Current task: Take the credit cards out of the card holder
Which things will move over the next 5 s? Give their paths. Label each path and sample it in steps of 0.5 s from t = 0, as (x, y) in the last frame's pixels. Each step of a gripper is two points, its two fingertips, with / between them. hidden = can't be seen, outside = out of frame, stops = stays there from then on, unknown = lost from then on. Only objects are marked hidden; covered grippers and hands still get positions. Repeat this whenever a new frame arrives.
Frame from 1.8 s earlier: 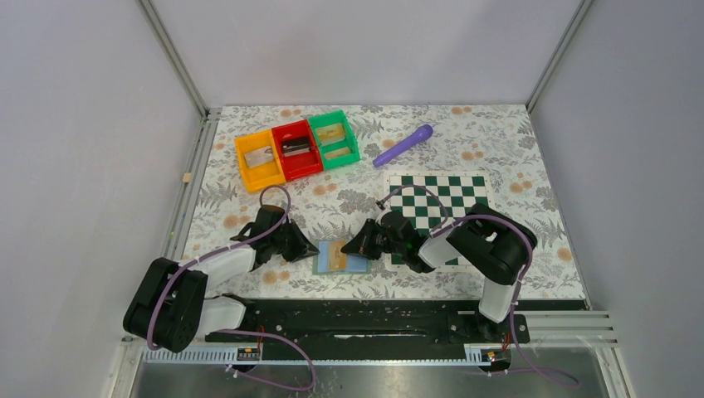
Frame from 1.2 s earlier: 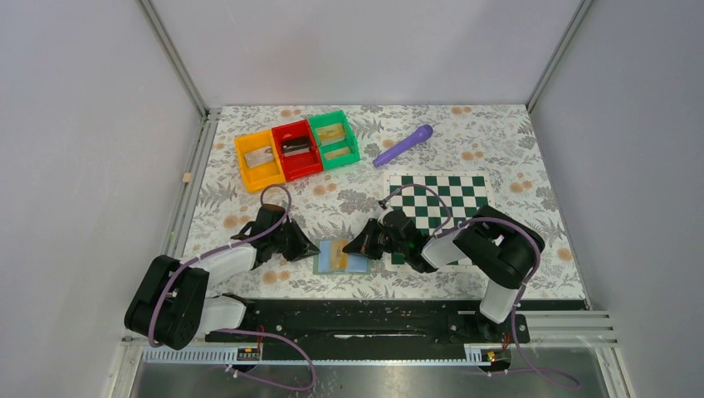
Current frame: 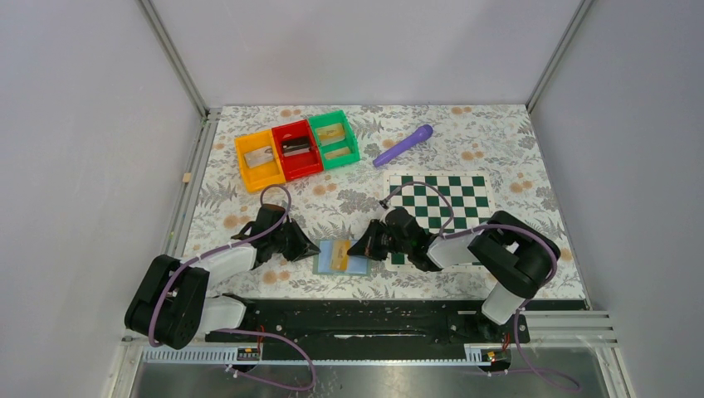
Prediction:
gold credit card: (341, 255) (347, 255) (353, 255) (356, 255) (356, 253) (355, 250) (353, 247) (357, 255) (364, 267) (368, 264) (368, 251)
robot's left gripper: (318, 251)/(319, 251) (318, 251)/(319, 250) (316, 251)/(320, 247) (315, 244)/(326, 239) (331, 255)/(340, 249) (345, 251)/(352, 245) (354, 244)/(354, 244) (355, 244)/(355, 244) (365, 265)/(365, 265) (371, 270)/(371, 270) (366, 260)/(370, 260)
robot's right gripper: (349, 252)/(349, 252) (354, 253)/(354, 253) (362, 254)/(362, 254) (363, 250)/(363, 250) (364, 252)/(364, 252) (363, 242)/(363, 242) (364, 243)/(364, 243) (381, 236)/(387, 235) (370, 249)/(373, 247) (367, 254)/(369, 254) (368, 248)/(368, 248)

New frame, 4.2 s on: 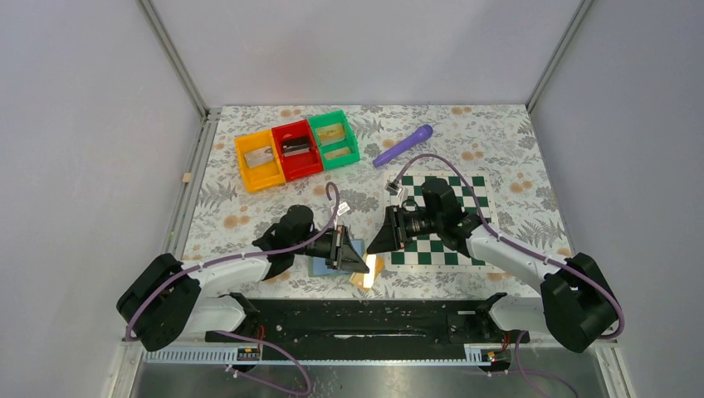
gold credit card: (367, 270) (368, 257) (368, 244) (374, 235) (380, 226) (381, 225) (382, 225) (382, 226) (372, 214) (343, 176) (327, 132)
robot's left gripper: (370, 269)/(370, 269) (372, 269)/(372, 269) (354, 236)/(359, 235) (356, 236)/(360, 233) (363, 237)/(368, 233) (366, 237)/(370, 234) (372, 235)/(373, 233) (372, 236)/(372, 234) (371, 234)/(371, 234) (341, 189)/(341, 189) (326, 140)/(326, 140)
robot's right gripper: (367, 251)/(370, 250) (368, 256)/(368, 256) (372, 229)/(372, 229) (383, 217)/(383, 217) (390, 215)/(390, 215) (391, 215)/(391, 215) (391, 217)/(391, 217) (391, 218)/(391, 218) (390, 217)/(392, 223) (398, 230)/(407, 236) (404, 244)/(419, 246)

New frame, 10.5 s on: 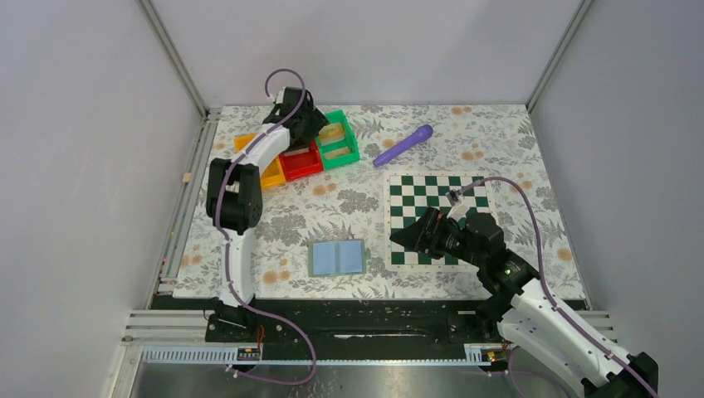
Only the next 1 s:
robot's left gripper: (317, 131)/(326, 122) (324, 147)/(349, 138) (314, 206)/(337, 210)
robot's right gripper: (391, 237)/(407, 242) (415, 223)/(442, 222) (435, 231)/(460, 228)

